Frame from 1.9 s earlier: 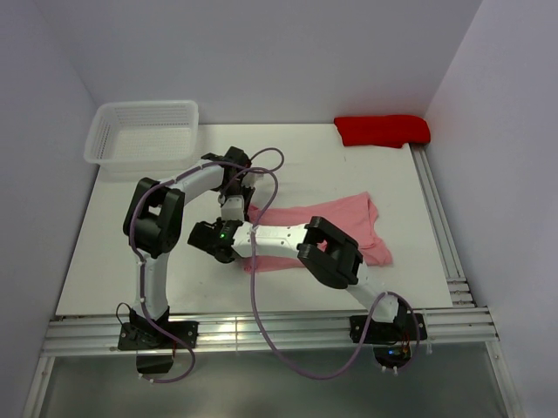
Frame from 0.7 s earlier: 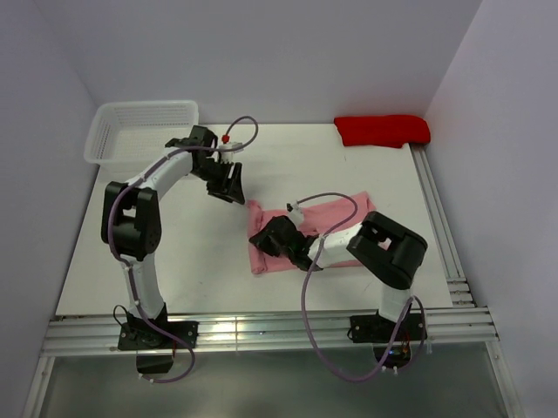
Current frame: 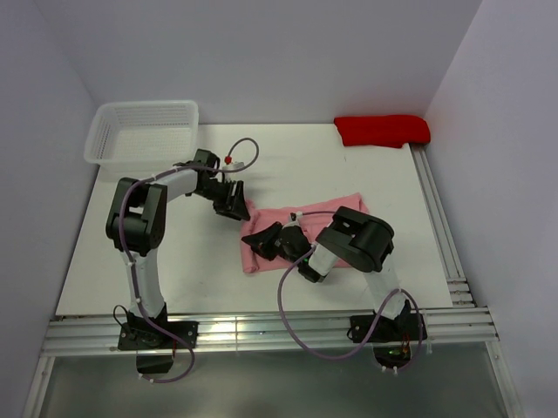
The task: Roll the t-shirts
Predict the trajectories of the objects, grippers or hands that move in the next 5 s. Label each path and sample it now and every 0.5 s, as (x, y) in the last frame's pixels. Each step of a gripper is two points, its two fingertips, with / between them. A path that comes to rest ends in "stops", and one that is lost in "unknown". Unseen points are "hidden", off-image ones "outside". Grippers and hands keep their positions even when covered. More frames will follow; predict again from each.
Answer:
robot's left gripper: (242, 219)/(250, 218) (250, 218)/(250, 218) (248, 218)/(248, 218) (247, 218)/(247, 218) (247, 218)/(247, 218) (247, 218)/(247, 218) (247, 218)/(247, 218) (246, 218)/(248, 218) (241, 206)/(256, 209) (243, 215)/(254, 216) (255, 222)/(260, 222)
robot's right gripper: (243, 239)/(244, 240) (243, 235)/(250, 242) (242, 254)/(249, 257) (244, 262)/(250, 265) (241, 249)/(255, 253) (233, 230)/(245, 232) (238, 235)/(250, 235) (246, 241)/(252, 241) (256, 243)/(260, 244) (253, 238)/(256, 240) (250, 236)/(253, 239)

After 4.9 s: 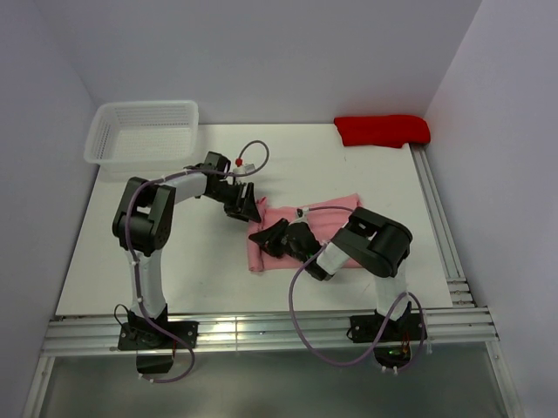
robot's left gripper: (253, 221)/(261, 221) (256, 222)/(256, 222) (254, 222)/(255, 222) (254, 222)/(255, 222) (254, 222)/(255, 222) (251, 221)/(257, 222) (248, 205)/(262, 207) (249, 217)/(260, 218) (258, 221)/(267, 222) (256, 217)/(257, 217) (255, 217)/(257, 217)
robot's right gripper: (250, 236)/(252, 238) (245, 234)/(255, 241) (249, 260)/(257, 264) (236, 238)/(250, 241) (243, 233)/(255, 234) (246, 237)/(257, 238) (260, 243)/(266, 245) (261, 239)/(264, 241) (256, 236)/(259, 240) (248, 236)/(258, 241) (240, 245)/(253, 247)

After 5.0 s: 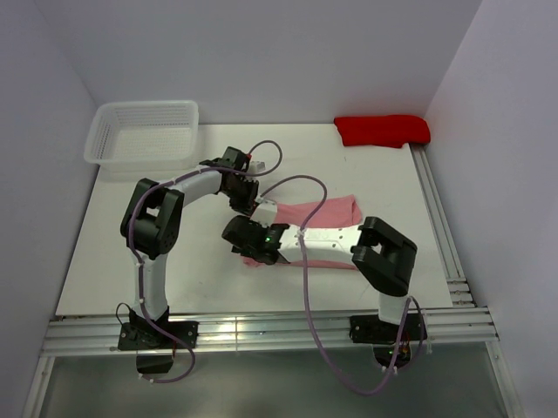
robot's left gripper: (255, 217)/(257, 217) (255, 217)/(256, 217) (254, 217)/(256, 217) (248, 211)/(261, 213) (242, 212)/(254, 212) (253, 219)/(260, 219) stops
robot's right gripper: (238, 243)/(252, 246) (240, 233)/(254, 233) (250, 236)/(260, 236) (260, 244)/(263, 245) (255, 237)/(257, 239) (254, 239)/(255, 241) (249, 239)/(257, 246) (250, 258)/(257, 261) (248, 260)/(263, 264) (246, 227)/(259, 229) (242, 224)/(255, 225)

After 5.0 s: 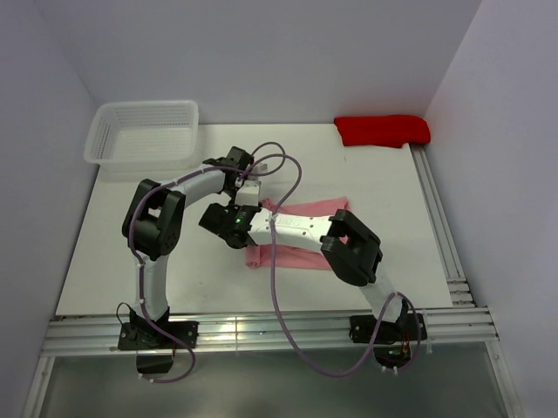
robot's left gripper: (256, 219)/(256, 219) (255, 218)/(255, 218) (250, 213)/(263, 216) (251, 206)/(266, 208) (258, 219)/(270, 219) (260, 217)/(262, 217) stops
robot's right gripper: (242, 224)/(255, 225) (245, 231)/(258, 232) (256, 239)/(264, 239) (262, 235)/(268, 237) (258, 233)/(261, 236) (256, 233)/(262, 239) (251, 251)/(265, 257) (245, 239)/(262, 241) (251, 229)/(265, 230) (247, 226)/(261, 227) (247, 231)/(260, 232)

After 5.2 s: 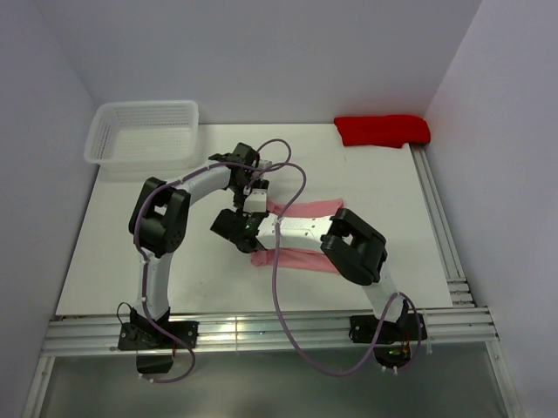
pink t-shirt: (302, 236) (303, 236) (299, 235) (291, 233) stops
robot's left gripper: (253, 214)/(263, 217) (252, 205)/(269, 209) (242, 208)/(257, 209) (244, 217)/(257, 218) (249, 213)/(257, 214) (249, 212)/(252, 213) (249, 212)/(252, 213) (249, 212)/(253, 213) (243, 211)/(258, 214) (245, 201)/(261, 204) (241, 203)/(256, 203)
robot's right gripper: (249, 233)/(262, 234) (258, 238)/(268, 239) (256, 236)/(259, 237) (248, 239)/(250, 240) (250, 240)/(252, 242) (246, 243)/(258, 248) (244, 235)/(258, 237) (243, 231)/(252, 231) (246, 234)/(259, 234) (254, 240)/(264, 240) (256, 236)/(263, 239)

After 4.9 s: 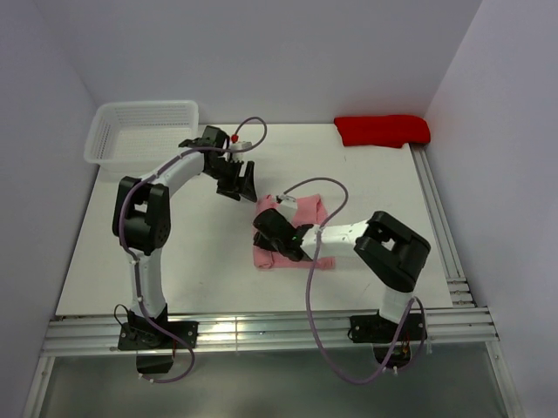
pink t-shirt: (292, 233) (282, 234) (282, 233) (282, 233) (283, 232) (285, 232) (287, 232) (280, 231) (265, 232) stops
robot's left gripper: (242, 200)/(257, 201) (242, 217)/(256, 217) (246, 215)/(254, 215) (252, 212)/(254, 212) (253, 212)/(254, 212) (253, 212)/(254, 213) (248, 207)/(262, 210) (244, 199)/(259, 201) (235, 215)/(249, 216) (242, 215)/(243, 215) (241, 214)/(243, 214)
robot's right gripper: (257, 237)/(263, 239) (247, 237)/(251, 240) (249, 237)/(253, 241) (253, 236)/(263, 242) (242, 219)/(254, 222) (246, 230)/(257, 231) (251, 235)/(264, 236) (254, 236)/(258, 237) (242, 237)/(245, 239) (241, 235)/(248, 239) (236, 241)/(251, 243)

